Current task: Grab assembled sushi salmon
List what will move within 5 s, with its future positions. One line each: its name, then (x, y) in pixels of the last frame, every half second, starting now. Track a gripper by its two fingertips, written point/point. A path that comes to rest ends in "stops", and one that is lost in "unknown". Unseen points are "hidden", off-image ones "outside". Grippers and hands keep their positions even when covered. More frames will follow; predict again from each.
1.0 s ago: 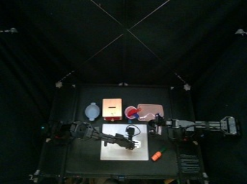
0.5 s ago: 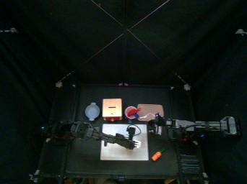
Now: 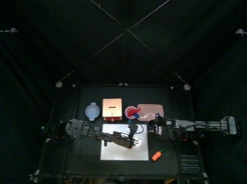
left gripper: (134, 143)/(127, 147) (133, 142)/(128, 148) (131, 138)/(127, 146) (120, 125)/(119, 136) (111, 120)/(110, 132) stops
right gripper: (149, 123)/(149, 124) (149, 121)/(149, 123) (149, 119)/(149, 121) (147, 118)/(147, 119) (147, 118)/(147, 119) (145, 119)/(145, 120) (144, 120)/(144, 121) (139, 124)/(139, 125) (138, 128)/(137, 130) (139, 131)/(137, 136) (137, 132)/(136, 137)

